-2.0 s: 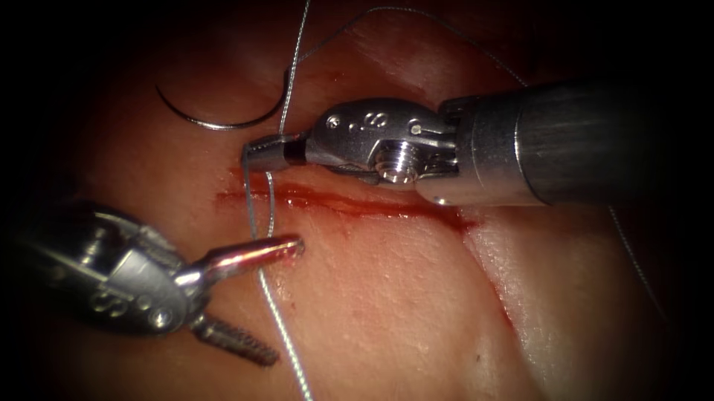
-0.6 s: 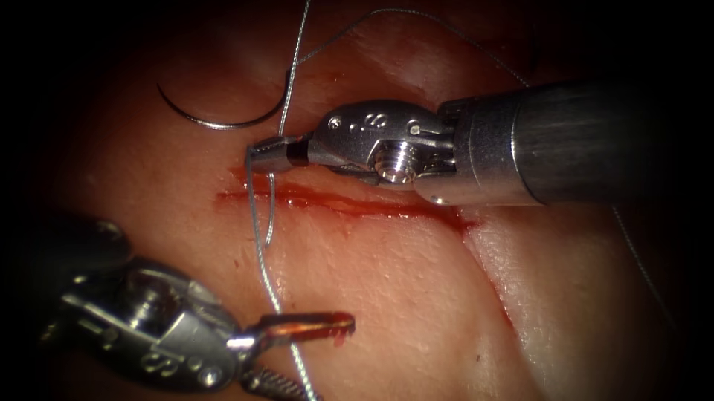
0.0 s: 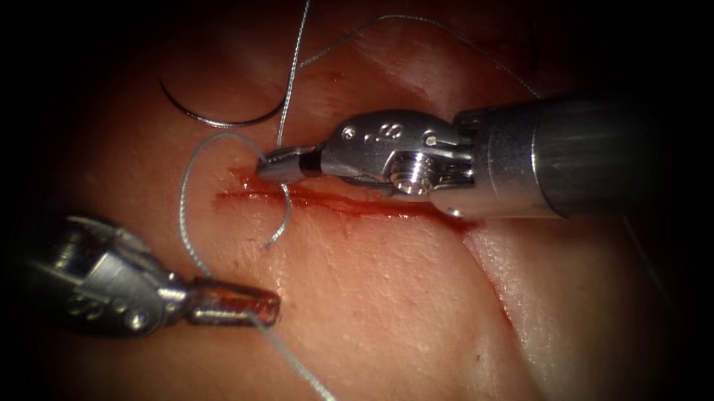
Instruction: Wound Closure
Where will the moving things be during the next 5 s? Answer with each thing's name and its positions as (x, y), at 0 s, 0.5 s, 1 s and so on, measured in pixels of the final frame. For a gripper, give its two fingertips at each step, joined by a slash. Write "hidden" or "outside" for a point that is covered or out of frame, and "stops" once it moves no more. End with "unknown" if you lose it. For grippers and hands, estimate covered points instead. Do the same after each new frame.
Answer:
blue-green suture thread: (283, 189) (297, 183) (283, 180) (306, 181) (305, 183) (299, 185) (281, 186) (267, 189) (273, 193) (283, 200) (329, 192)
left gripper: (279, 300)/(276, 319) (171, 231)/(168, 248) (122, 202)/(121, 218) (202, 216)/(200, 233) (252, 223)/(250, 239) (295, 228)/(293, 243) (313, 256)/(311, 272) (320, 274)/(317, 293) (278, 245)/(275, 264) (205, 166)/(203, 185) (260, 81)/(258, 97)
right gripper: (260, 160)/(258, 173) (327, 183)/(326, 256) (332, 168)/(331, 205) (254, 150)/(253, 165) (225, 141)/(223, 153) (209, 136)/(205, 149) (197, 131)/(194, 148) (205, 115)/(193, 172) (219, 130)/(206, 198) (230, 160)/(218, 228) (212, 178)/(202, 245)

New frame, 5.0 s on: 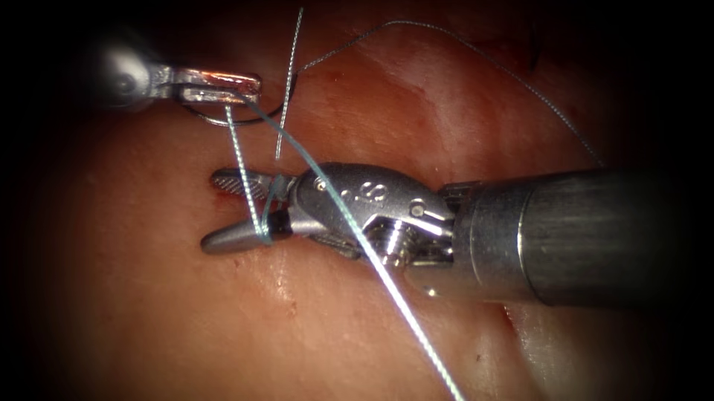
blue-green suture thread: (329, 192) (331, 192) (321, 193) (311, 195) (304, 191) (297, 187) (293, 189) (290, 200) (316, 193) (345, 182) (365, 170)
left gripper: (260, 81)/(258, 97) (270, 86)/(268, 101) (263, 92)/(261, 107) (257, 98)/(255, 114) (242, 114)/(240, 130) (224, 134)/(224, 149) (218, 146)/(216, 162) (214, 95)/(214, 110) (223, 71)/(223, 86) (240, 50)/(240, 64) (274, 52)/(274, 67)
right gripper: (212, 178)/(202, 245) (205, 183)/(199, 243) (204, 167)/(197, 220) (202, 151)/(196, 197) (224, 128)/(214, 181) (252, 104)/(236, 166) (250, 105)/(233, 166) (244, 114)/(226, 174) (228, 130)/(209, 192) (211, 145)/(192, 211) (196, 147)/(180, 219)

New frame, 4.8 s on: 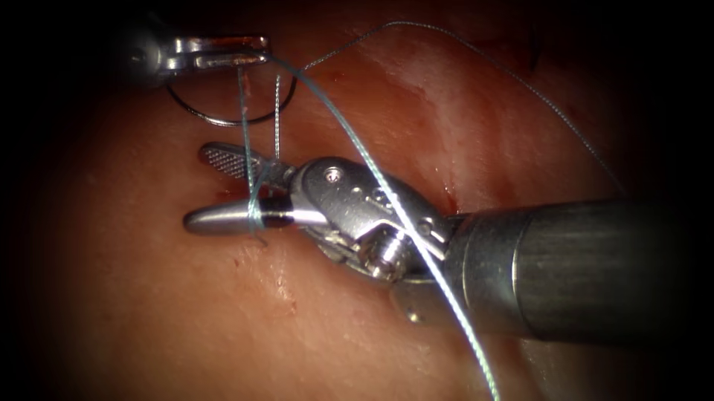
blue-green suture thread: (368, 168) (359, 174) (375, 165) (326, 183) (295, 193) (292, 189) (290, 189) (290, 189) (282, 188) (283, 188) (291, 193)
left gripper: (269, 41)/(269, 56) (282, 68)/(282, 84) (247, 105)/(245, 118) (239, 123)/(238, 138) (239, 144)/(239, 161) (251, 170)/(250, 187) (267, 190)/(266, 207) (270, 186)/(269, 203) (273, 183)/(272, 199) (272, 185)/(270, 202) (262, 180)/(260, 197)
right gripper: (201, 150)/(184, 222) (189, 143)/(173, 215) (230, 118)/(212, 187) (238, 111)/(222, 179) (247, 103)/(230, 167) (256, 94)/(236, 146) (277, 97)/(248, 144) (284, 105)/(250, 145) (276, 109)/(235, 145) (276, 107)/(239, 136) (266, 124)/(244, 143)

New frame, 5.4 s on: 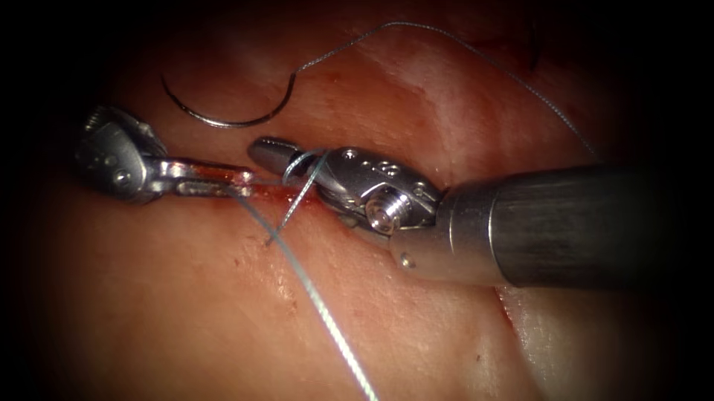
blue-green suture thread: (299, 198) (328, 186) (374, 167) (375, 169) (374, 169) (376, 171) (376, 173) (371, 176) (368, 178) (390, 178) (409, 183)
left gripper: (252, 175)/(250, 192) (249, 109)/(246, 125) (268, 30)/(266, 43) outside outside outside outside outside outside outside outside
right gripper: (255, 141)/(249, 150) (255, 158)/(250, 169) (262, 178)/(257, 190) (242, 223)/(235, 234) (241, 250)/(233, 260) (240, 266)/(232, 277) (234, 285)/(226, 296) (226, 307)/(218, 317) (224, 318)/(215, 329) (257, 313)/(214, 364) (307, 345)/(257, 395)

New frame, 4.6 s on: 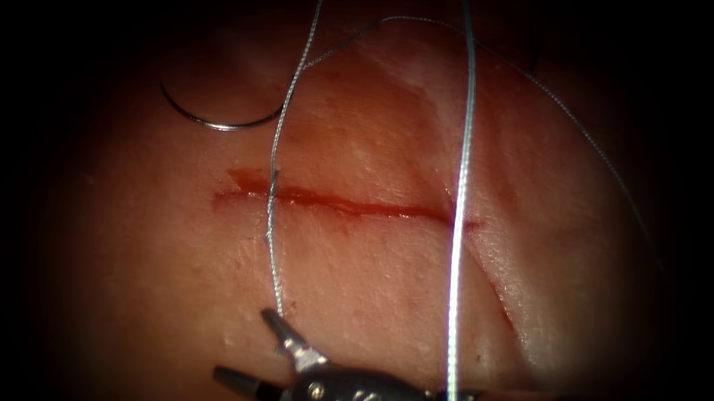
blue-green suture thread: (396, 178) (413, 184) (363, 184) (293, 195) (273, 200) (273, 200) (273, 200) (274, 200) (275, 202) (277, 209) (276, 217)
left gripper: outside outside outside (268, 72)/(270, 91) (257, 145)/(258, 163) (243, 159)/(244, 175) (239, 169)/(240, 183) (244, 168)/(245, 183) (244, 167)/(245, 182) (246, 165)/(247, 180) (255, 164)/(255, 178)
right gripper: (266, 312)/(214, 373) (317, 353)/(268, 400) (260, 195)/(219, 273) (212, 124)/(190, 187) (218, 85)/(196, 115) (210, 79)/(190, 111) (216, 88)/(202, 124) (229, 117)/(231, 164) (227, 150)/(248, 205) (237, 194)/(271, 245) (256, 251)/(290, 289)

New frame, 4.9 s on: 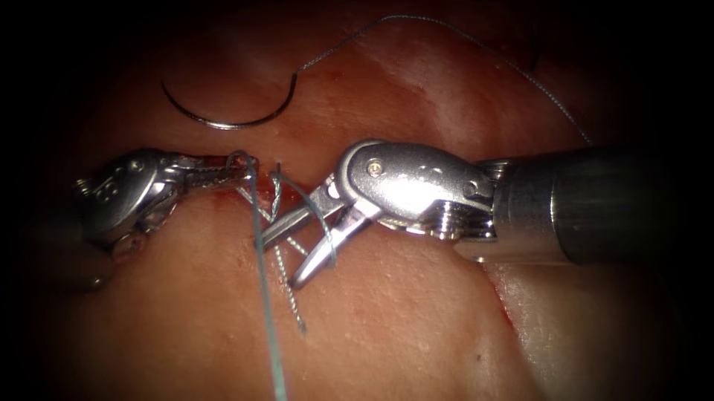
blue-green suture thread: (277, 216) (275, 218) (273, 220) (269, 226) (261, 222) (268, 211) (270, 202) stops
left gripper: (255, 163)/(255, 177) (253, 168)/(253, 183) (251, 174)/(251, 189) (216, 212)/(215, 227) (196, 305)/(195, 321) (201, 381)/(199, 389) outside outside outside outside outside
right gripper: (257, 245)/(292, 286) (256, 274)/(280, 301) (255, 304)/(267, 316) (261, 296)/(273, 306) (265, 229)/(274, 238) (277, 152)/(283, 163) (292, 117)/(297, 128) (295, 115)/(300, 127) (299, 112)/(304, 124) (289, 111)/(293, 124) (298, 87)/(298, 138)

